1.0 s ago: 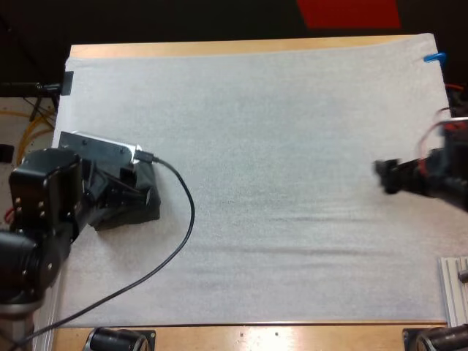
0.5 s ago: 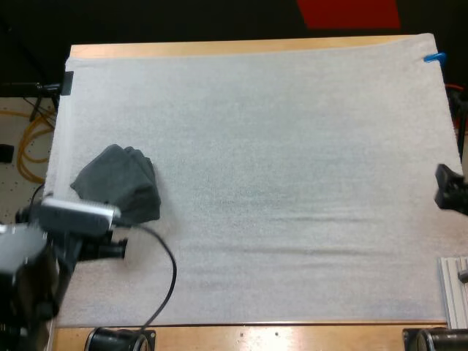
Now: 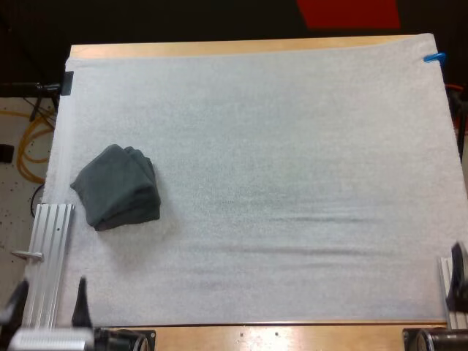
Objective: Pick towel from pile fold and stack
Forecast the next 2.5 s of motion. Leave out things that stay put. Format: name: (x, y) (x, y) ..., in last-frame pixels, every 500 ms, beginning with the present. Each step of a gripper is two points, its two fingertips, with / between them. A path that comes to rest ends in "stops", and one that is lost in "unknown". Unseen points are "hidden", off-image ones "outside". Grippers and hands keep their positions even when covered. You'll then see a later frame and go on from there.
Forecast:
robot's left gripper: (26, 286)/(78, 283) (36, 315)/(85, 310) (78, 263)/(121, 265) (98, 259)/(138, 262) (98, 252)/(138, 256) (91, 253)/(131, 253)
robot's right gripper: (455, 249)/outside (460, 256)/outside (441, 253)/outside (429, 260)/outside stops

